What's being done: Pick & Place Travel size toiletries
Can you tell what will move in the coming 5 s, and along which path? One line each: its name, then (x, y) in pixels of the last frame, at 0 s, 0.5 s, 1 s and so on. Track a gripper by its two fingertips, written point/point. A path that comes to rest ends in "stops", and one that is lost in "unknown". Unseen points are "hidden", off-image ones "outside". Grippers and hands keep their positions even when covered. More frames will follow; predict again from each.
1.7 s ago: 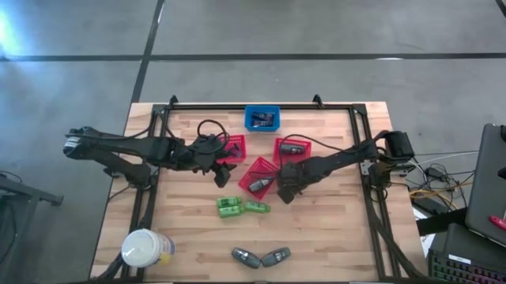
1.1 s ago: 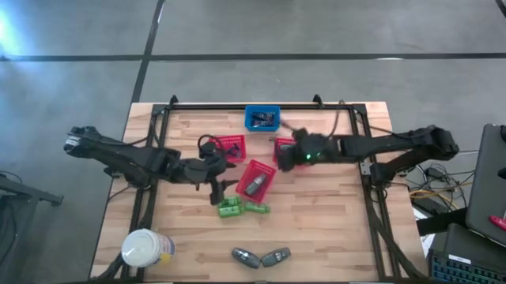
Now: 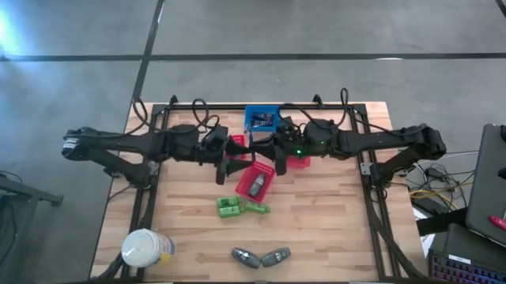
dark blue sachet: (252, 146) (251, 142) (250, 139) (244, 133) (230, 125) (232, 144) (233, 147) stops
robot's left gripper: (252, 150)/(253, 162) (254, 144)/(254, 156) (259, 151)/(259, 154) (252, 142)/(252, 144) (219, 133)/(219, 134) (214, 145)/(214, 147) (217, 143)/(217, 147) (221, 143)/(221, 153) (219, 189)/(216, 199) (215, 201)/(214, 212) (218, 201)/(217, 212)
robot's right gripper: (250, 146)/(250, 144) (250, 143)/(250, 142) (250, 142)/(250, 141) (253, 148)/(255, 139) (270, 140)/(276, 128) (271, 142)/(277, 131) (271, 143)/(278, 133) (288, 175)/(295, 160) (296, 226)/(296, 210) (290, 256)/(284, 237) (283, 269)/(276, 250)

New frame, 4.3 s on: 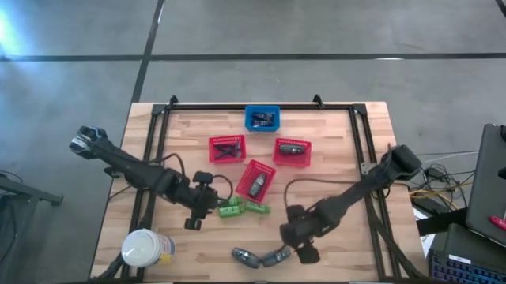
gray mini deodorant: (276, 257) (276, 257) (275, 257) (278, 236) (285, 188) (291, 152) (293, 152) (292, 157) stops
robot's left gripper: (214, 201)/(212, 211) (218, 201)/(217, 212) (219, 201)/(218, 212) (219, 201)/(218, 211) (220, 196)/(220, 207) (228, 187)/(230, 197) (247, 170)/(251, 178) (253, 168)/(259, 175) (252, 174)/(263, 183) (251, 181)/(259, 190) (256, 171)/(263, 178)
robot's right gripper: (295, 250)/(290, 231) (286, 265)/(278, 245) (281, 265)/(276, 249) (280, 260)/(278, 249) (290, 193)/(294, 183) (300, 153)/(305, 145) (299, 155)/(302, 145) (301, 142)/(309, 126) (311, 134)/(321, 119) (312, 136)/(323, 121) (314, 140)/(324, 125)

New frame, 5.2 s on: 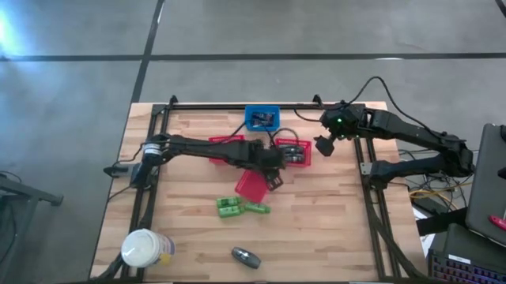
gray mini deodorant: hidden hidden hidden (289, 135) (290, 135) (292, 136) (297, 143) (299, 151) stops
robot's left gripper: (270, 160)/(275, 170) (287, 138)/(288, 149) (287, 139)/(287, 150) (291, 127)/(293, 139) (291, 128)/(293, 140) (279, 130)/(283, 147) (259, 143)/(263, 162) (237, 177)/(239, 196) (239, 213)/(232, 233) (245, 244)/(235, 263) (252, 252)/(244, 271)
robot's right gripper: (314, 139)/(324, 123) (326, 130)/(339, 117) (305, 143)/(313, 133) (295, 137)/(302, 134) (292, 139)/(296, 137) (299, 138)/(302, 137) (296, 149)/(298, 150) (297, 154)/(304, 155) (299, 152)/(312, 151) (302, 148)/(317, 145) (303, 151)/(317, 146)

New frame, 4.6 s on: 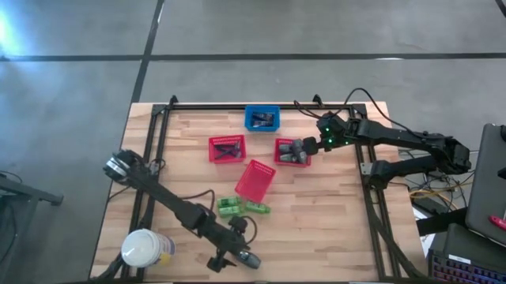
gray mini deodorant: (246, 257) hidden hidden (281, 168) (284, 139) (284, 143) (284, 146) (286, 148) stops
robot's left gripper: (246, 248)/(236, 267) (254, 251)/(247, 270) (259, 242)/(257, 254) (289, 152)/(291, 163) (287, 126)/(294, 131) (285, 135)/(292, 139) (283, 136)/(292, 141) (287, 146)/(292, 155) (235, 181)/(232, 194) (227, 192)/(228, 204) (226, 189)/(227, 201)
robot's right gripper: (302, 148)/(317, 145) (304, 152)/(318, 146) (314, 150)/(325, 144) (322, 148)/(332, 141) (322, 144)/(334, 137) (322, 141)/(335, 136) (322, 140)/(335, 135) (320, 151)/(330, 144) (310, 183)/(316, 169) (308, 189)/(316, 175) (305, 189)/(314, 176)

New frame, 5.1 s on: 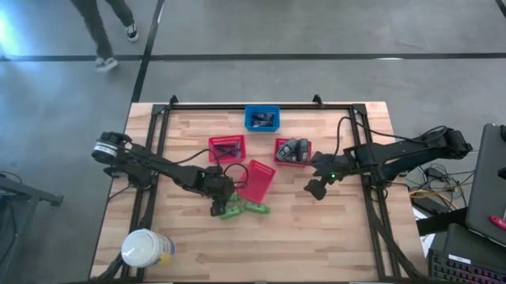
small green bottle: (229, 199) (228, 199) (249, 177) (255, 176) stops
small green bottle: (232, 212) (232, 212) (232, 212) (232, 212) (232, 212) (232, 211) (236, 207) (240, 204) (252, 191) (259, 185) (260, 185)
robot's left gripper: (226, 189)/(227, 201) (226, 195)/(226, 203) (249, 170)/(255, 173) (246, 172)/(257, 178) (230, 203)/(230, 218) (232, 203)/(235, 217) (229, 202)/(232, 214) (237, 205)/(240, 210) (255, 182)/(262, 185) (252, 183)/(256, 198) (230, 201)/(232, 217)
robot's right gripper: (304, 189)/(313, 176) (304, 189)/(313, 176) (304, 188)/(314, 174) (306, 187)/(314, 173) (307, 187)/(315, 173) (307, 186)/(315, 172) (306, 186)/(315, 172) (307, 186)/(315, 172) (306, 184)/(315, 170) (309, 193)/(314, 177) (279, 215)/(283, 198)

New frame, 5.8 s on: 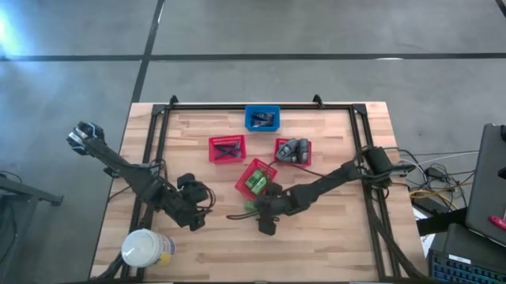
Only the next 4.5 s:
small green bottle: (257, 207) (259, 205) (263, 193) (256, 178) stops
robot's left gripper: (208, 195)/(212, 211) (208, 194)/(212, 209) (210, 189)/(215, 204) (213, 188)/(220, 201) (214, 187)/(221, 201) (239, 125)/(246, 135) (194, 76)/(204, 82) (149, 87)/(162, 96) (131, 100)/(147, 104) (108, 107)/(125, 103)
robot's right gripper: (256, 220)/(260, 201) (264, 212)/(266, 203) (272, 193)/(272, 185) (267, 178)/(263, 169) (277, 179)/(273, 163) (271, 157)/(273, 140) (317, 106)/(323, 92) (362, 99)/(372, 93) (378, 106)/(392, 103) (381, 103)/(397, 100)

